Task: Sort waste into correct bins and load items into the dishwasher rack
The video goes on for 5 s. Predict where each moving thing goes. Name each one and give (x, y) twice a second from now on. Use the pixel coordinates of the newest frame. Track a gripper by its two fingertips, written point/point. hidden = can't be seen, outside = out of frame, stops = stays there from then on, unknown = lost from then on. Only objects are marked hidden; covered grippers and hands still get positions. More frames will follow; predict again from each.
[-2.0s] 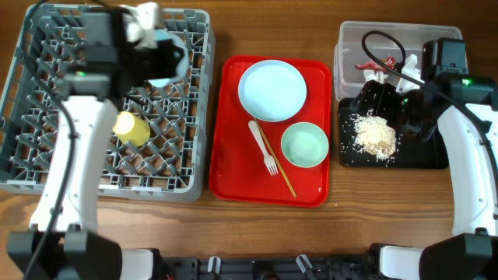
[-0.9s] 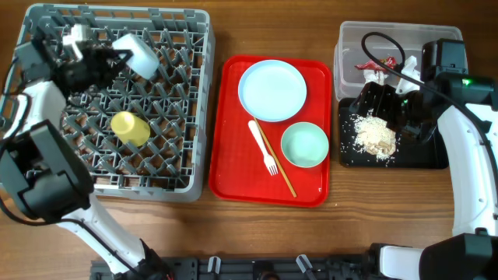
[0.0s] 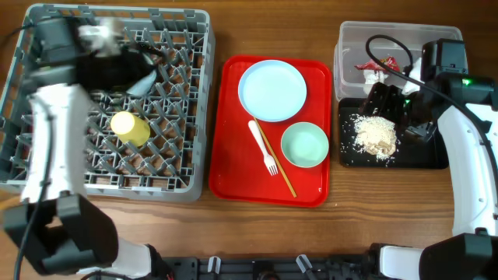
pale green bowl: (304, 145) (304, 145) (304, 145) (294, 140) (286, 137) hidden (179, 34) (173, 44) (167, 52) (162, 58) hidden
robot's left gripper: (152, 72)/(171, 60) (257, 105)/(286, 115) (301, 149)/(323, 170) (302, 158)/(303, 159) (305, 136)/(305, 136) (222, 41)/(222, 41) (183, 26)/(183, 26) (178, 34)/(178, 34) (145, 47)/(147, 31) (132, 35)/(136, 20) (191, 61)/(220, 52)
robot's right gripper: (364, 109)/(400, 127) (396, 112)/(430, 138) (404, 114)/(436, 143) stops

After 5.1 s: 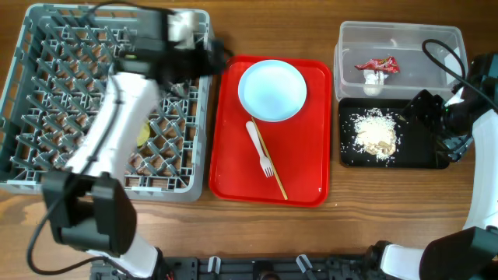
white plastic fork: (260, 149) (260, 149) (260, 149) (259, 150) (254, 151) (252, 151) (251, 151) (251, 151) hidden hidden (199, 84)
robot's left gripper: (204, 66)/(237, 60) (219, 129)/(256, 119) (233, 153)/(265, 146) (238, 164)/(270, 160) (242, 168)/(261, 165) (251, 166)/(259, 165) (258, 164)/(261, 164) (259, 165)/(259, 165) (229, 125)/(230, 125) (189, 105)/(189, 105) (181, 100)/(194, 102)

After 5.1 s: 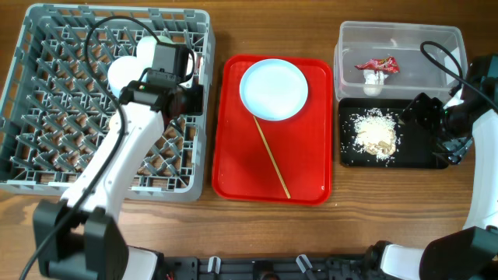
wooden chopstick: (272, 157) (272, 157) (269, 157) (262, 152) (234, 129) (206, 106) (193, 98) (192, 101) stops
light blue plate: (274, 89) (274, 89) (276, 89) (278, 88) (278, 88) (278, 88) (278, 88) (278, 88) (269, 91) (256, 97) (256, 100)
robot's left gripper: (184, 96)/(197, 98) (254, 138)/(268, 137) (270, 160)/(274, 159) (261, 155)/(261, 155) (210, 102)/(210, 102) (188, 93)/(188, 93) (198, 81)/(220, 85) (275, 94)/(296, 112) (270, 122)/(276, 128) (275, 124)/(275, 124) (280, 95)/(280, 95)

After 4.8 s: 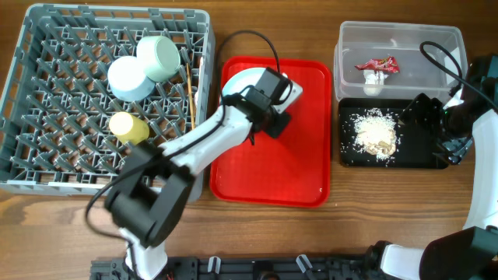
light blue plate: (256, 98) (255, 102) (255, 104) (254, 103) (251, 102) (246, 87) (232, 68) (213, 87) (258, 103) stops
robot's left gripper: (278, 117)/(278, 117) (264, 74)/(264, 74) (276, 117)/(286, 126) (273, 127)/(278, 132) (269, 124)/(269, 124) (276, 107)/(276, 107) (256, 74)/(256, 74) (236, 59)/(236, 59) (232, 64)/(232, 64) (231, 77)/(231, 77) (137, 98)/(155, 89)
robot's right gripper: (401, 122)/(434, 150) (401, 122)/(434, 150) (401, 122)/(434, 150) (400, 122)/(433, 149) (400, 121)/(433, 149) (400, 121)/(433, 149) (400, 122)/(433, 149) (400, 122)/(433, 149) (400, 122)/(433, 149) (400, 121)/(433, 149) (344, 90)/(379, 101)

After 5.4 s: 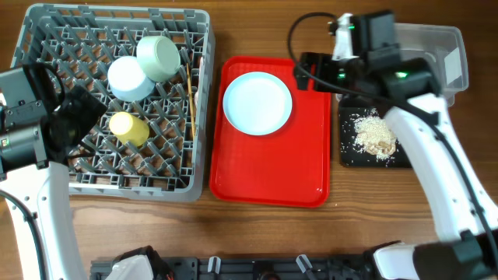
light blue plate: (258, 103) (258, 103) (258, 103) (264, 99) (261, 53) (234, 65) (207, 78) (157, 102) (153, 111) stops
robot's left gripper: (63, 137)/(93, 104) (62, 138)/(93, 104) (62, 137)/(93, 104) (62, 137)/(93, 104) (62, 136)/(92, 103) (62, 136)/(92, 103) (62, 135)/(92, 104) (62, 135)/(91, 104) (62, 136)/(92, 104) (88, 119)/(120, 95) (106, 109)/(134, 95)
robot's right gripper: (294, 70)/(333, 74) (281, 102)/(303, 109) (285, 113)/(294, 116) (296, 105)/(297, 105) (310, 54)/(310, 54) (266, 73)/(266, 73) (246, 89)/(246, 89) (188, 105)/(188, 105) (190, 105)/(207, 109) (285, 65)/(308, 73) (324, 63)/(347, 73)

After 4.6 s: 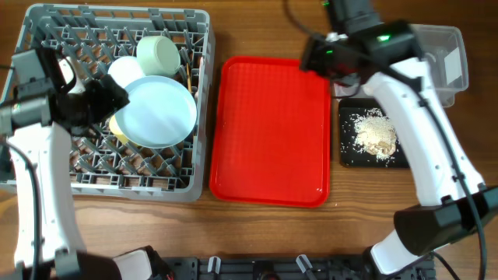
light blue plate: (155, 112) (155, 112) (155, 112) (153, 106) (147, 89) (137, 65) (141, 68) (152, 77) (161, 87) (159, 99) (158, 98)
robot's left gripper: (94, 116)/(127, 95) (110, 109)/(134, 97) (118, 102)/(124, 99) (122, 109)/(122, 109) (103, 91)/(103, 91) (99, 71)/(99, 71) (101, 69)/(101, 69) (107, 74)/(107, 74) (109, 76)/(138, 75) (146, 76)/(179, 75) (175, 118)/(214, 115)
robot's right gripper: (307, 61)/(330, 70) (324, 64)/(347, 73) (326, 68)/(349, 77) (326, 69)/(349, 78) (326, 69)/(349, 78) (325, 69)/(348, 78) (325, 69)/(348, 78) (325, 69)/(348, 78) (325, 69)/(348, 78) (351, 59)/(379, 71) (348, 65)/(388, 75)

